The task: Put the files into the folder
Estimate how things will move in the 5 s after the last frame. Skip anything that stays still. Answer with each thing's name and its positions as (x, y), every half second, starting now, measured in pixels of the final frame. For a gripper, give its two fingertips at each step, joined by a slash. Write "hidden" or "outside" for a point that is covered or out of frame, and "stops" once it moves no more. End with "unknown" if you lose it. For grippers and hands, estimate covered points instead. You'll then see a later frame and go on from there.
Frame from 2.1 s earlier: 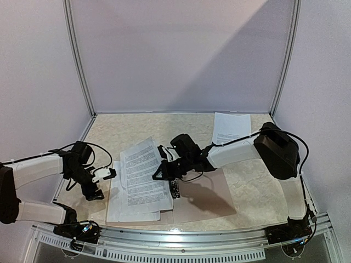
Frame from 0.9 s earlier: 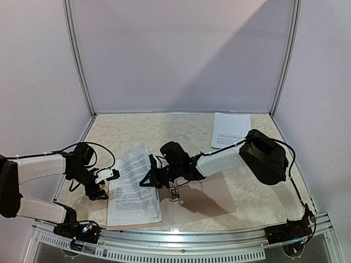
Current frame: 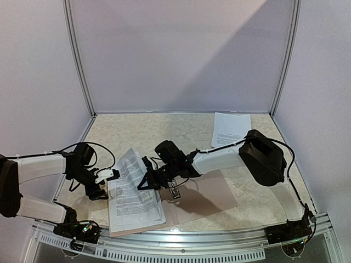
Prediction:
fully printed paper sheet: (134, 186) (135, 186) (137, 186) (137, 188) (138, 189) (136, 188) (137, 190) (137, 186) (148, 185) (146, 191) (141, 192)
robot's left gripper: (104, 184)/(107, 198) (104, 181)/(107, 194) (103, 174)/(107, 187) (102, 172)/(106, 185) (98, 170)/(103, 183) (100, 167)/(105, 179) (100, 166)/(105, 178) (100, 165)/(105, 178) (100, 177)/(103, 188) (104, 184)/(106, 196) (106, 181)/(108, 193)
robot's right gripper: (139, 188)/(139, 189) (142, 186)/(142, 186) (143, 186)/(143, 186) (143, 192)/(145, 193) (144, 188)/(147, 188) (142, 189)/(142, 189) (144, 191)/(144, 191) (144, 184)/(144, 185) (155, 186)/(155, 186) (153, 194)/(154, 194) (144, 194)/(145, 194)

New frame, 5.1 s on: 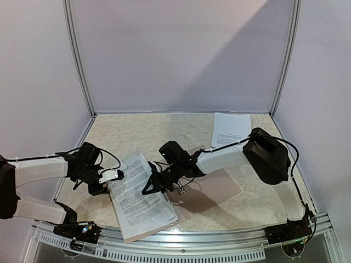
partly printed paper sheet: (232, 132) (232, 132) (232, 132) (232, 132) (232, 132) (232, 132) (232, 132) (234, 134) (236, 140) stops
stack of printed papers: (232, 133) (232, 133) (232, 133) (232, 133) (232, 133) (232, 133) (232, 133) (234, 135) (236, 140) stops
robot's left gripper: (106, 181)/(108, 193) (106, 180)/(108, 192) (106, 178)/(108, 190) (106, 176)/(108, 189) (104, 174)/(106, 187) (101, 159)/(105, 175) (108, 148)/(113, 165) (109, 151)/(113, 167) (112, 151)/(116, 168) (111, 154)/(115, 171) (110, 154)/(114, 172)
robot's right gripper: (143, 194)/(143, 194) (145, 195)/(149, 197) (155, 195)/(162, 196) (158, 197)/(158, 197) (155, 193)/(165, 193) (215, 125)/(227, 126) (244, 128)/(255, 130) (250, 138)/(250, 138) (261, 146)/(263, 146) (254, 142)/(264, 143) (248, 143)/(255, 145)

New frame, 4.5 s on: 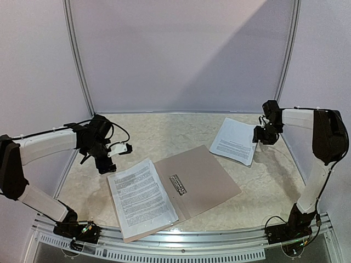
partly printed paper sheet: (236, 140) (234, 140) (230, 139) (228, 139) stops
robot's right gripper: (253, 141)/(263, 142) (248, 143)/(255, 145) (244, 142)/(250, 143) (239, 143)/(248, 145) (230, 162)/(238, 154) (235, 166)/(237, 157) (233, 161)/(234, 154) (233, 158)/(234, 152) (235, 159)/(236, 155) (238, 162)/(238, 159) (237, 158)/(237, 155)

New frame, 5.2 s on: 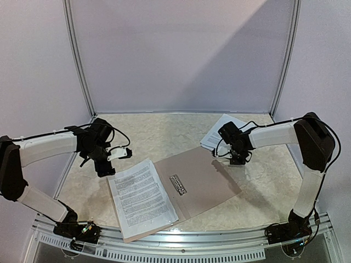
partly printed paper sheet: (227, 136) (226, 133) (225, 130) (221, 134) (219, 136) (219, 136) stops
robot's left gripper: (110, 157)/(113, 174) (110, 157)/(113, 175) (111, 151)/(114, 169) (135, 114)/(137, 136) (163, 128)/(162, 150) (161, 139)/(160, 159) (159, 138)/(158, 159) (159, 139)/(158, 161) stops
robot's right gripper: (237, 156)/(237, 153) (236, 151)/(236, 151) (232, 144)/(232, 143) (210, 126)/(210, 125) (214, 132)/(219, 125) (233, 136)/(242, 144) (229, 137)/(236, 146) (231, 138)/(236, 147) (230, 134)/(235, 143) stops

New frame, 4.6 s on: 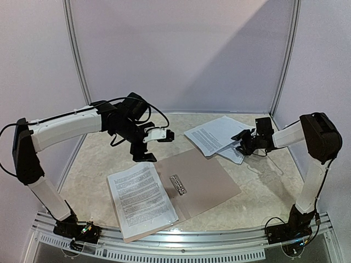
partly printed paper sheet: (217, 135) (217, 135) (217, 135) (217, 119) (158, 143) (162, 139) (158, 134) (150, 113) (131, 60) (123, 79) (130, 76)
robot's left gripper: (157, 140)/(156, 162) (157, 140)/(155, 162) (157, 140)/(155, 162) (150, 106)/(151, 132) (129, 85)/(132, 115) (136, 90)/(131, 124) (145, 92)/(147, 116) (146, 110)/(146, 110) (101, 40)/(101, 40) (100, 71)/(100, 71) (104, 68)/(104, 68)
robot's right gripper: (232, 137)/(236, 147) (232, 136)/(236, 145) (232, 137)/(233, 139) (223, 112)/(223, 112) (173, 139)/(173, 138) (176, 117)/(176, 117) (174, 115)/(174, 115) (172, 115)/(174, 109) (201, 82)/(218, 73) (148, 89)/(156, 97) (138, 92)/(137, 108)

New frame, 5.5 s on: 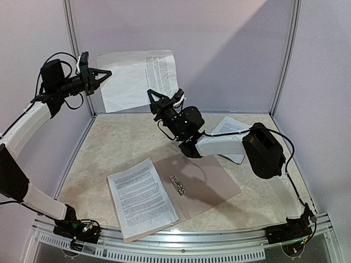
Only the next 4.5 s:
partly printed paper sheet: (138, 80) (159, 105) (149, 117) (147, 117) (149, 110) (151, 108) (164, 142) (161, 170) (154, 179) (149, 188)
robot's left gripper: (111, 73)/(111, 73) (90, 61)/(100, 61) (108, 82)/(114, 99) (123, 96)/(124, 103) (127, 99)/(127, 99) (128, 93)/(126, 101) (100, 131)/(109, 151) (101, 178)/(105, 197) (107, 181)/(109, 201) (108, 181)/(109, 201)
robot's right gripper: (150, 91)/(150, 91) (163, 108)/(163, 108) (163, 117)/(164, 116) (164, 117)/(164, 117) (172, 125)/(175, 112) (171, 103)/(171, 103) (176, 137)/(177, 137) (169, 163)/(170, 163) (162, 170)/(162, 170) (159, 178)/(159, 178)

